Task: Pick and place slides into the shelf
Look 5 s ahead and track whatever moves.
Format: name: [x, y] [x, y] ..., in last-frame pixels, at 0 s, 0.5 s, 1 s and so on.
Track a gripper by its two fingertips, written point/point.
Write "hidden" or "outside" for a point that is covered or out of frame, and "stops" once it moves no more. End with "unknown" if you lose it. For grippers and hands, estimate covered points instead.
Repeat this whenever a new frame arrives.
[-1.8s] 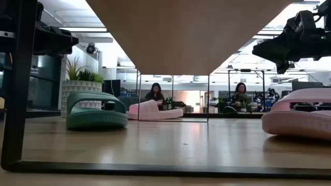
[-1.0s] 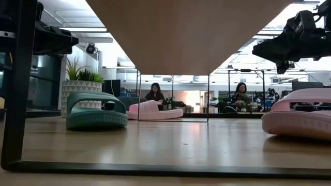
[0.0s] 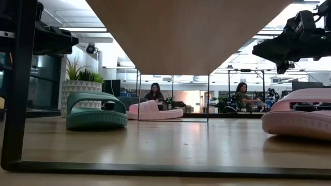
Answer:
robot's left gripper: [89, 28]/[85, 26] [89, 28]/[85, 26] [89, 28]/[85, 26] [89, 29]/[85, 25] [90, 30]/[86, 25] [92, 31]/[88, 26] [92, 26]/[89, 20] stops
robot's right gripper: [254, 50]/[253, 53] [254, 50]/[253, 53] [254, 50]/[253, 53] [254, 48]/[253, 51] [254, 39]/[253, 44] [257, 3]/[257, 9] outside [242, 2]/[242, 7] [270, 36]/[271, 42] [291, 52]/[293, 58] [303, 56]/[304, 62]

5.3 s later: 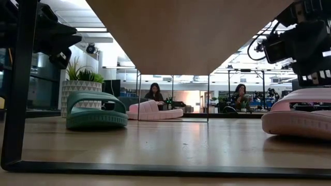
pink slide sandal: [306, 115] [306, 115] [306, 115] [306, 115] [306, 114] [306, 114] [315, 88] [316, 56] [313, 27] [306, 11] [301, 4]
robot's right gripper: [301, 57]/[304, 69] [313, 66]/[317, 80] [315, 79]/[319, 93] [329, 84]/outside [329, 87]/[330, 94] [330, 88]/[330, 88] outside outside outside outside outside

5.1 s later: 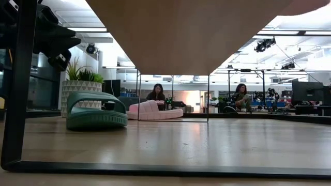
robot's left gripper: [91, 28]/[88, 22] [90, 26]/[86, 20] [90, 26]/[86, 20] [89, 28]/[86, 21] [86, 27]/[82, 20] [84, 24]/[79, 17] [83, 23]/[78, 15] stops

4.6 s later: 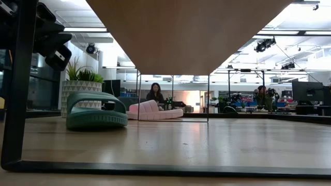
wooden shelf with black metal frame: [175, 67] [175, 67] [174, 67] [174, 67] [174, 67] [168, 67] stops

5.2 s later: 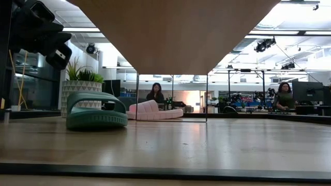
robot's left gripper: [83, 22]/[77, 15] [83, 22]/[77, 15] [83, 22]/[77, 15] [83, 22]/[77, 15] [83, 22]/[77, 15] [89, 27]/[85, 20] [95, 34]/[93, 28] [99, 33]/[99, 28] [104, 31]/[106, 27] [109, 33]/[111, 28] [114, 40]/[117, 36]
robot's right gripper: outside outside outside outside outside outside outside [217, 11]/[220, 16] [196, 29]/[199, 34] [186, 51]/[188, 57] [193, 65]/[194, 71]

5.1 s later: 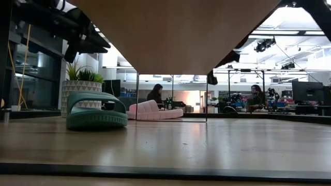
robot's left gripper: [115, 43]/[118, 39] [115, 47]/[118, 43] [115, 47]/[117, 44] [116, 51]/[118, 48] [129, 71]/[132, 67] [136, 69]/[139, 66] [135, 76]/[139, 73] [139, 85]/[142, 82] [138, 85]/[139, 85] [132, 92]/[137, 87] [134, 93]/[140, 87]
robot's right gripper: [193, 66]/[194, 72] [192, 71]/[193, 81] [195, 84]/[198, 95] [193, 88]/[195, 99] [193, 85]/[195, 95] [190, 78]/[191, 89] stops

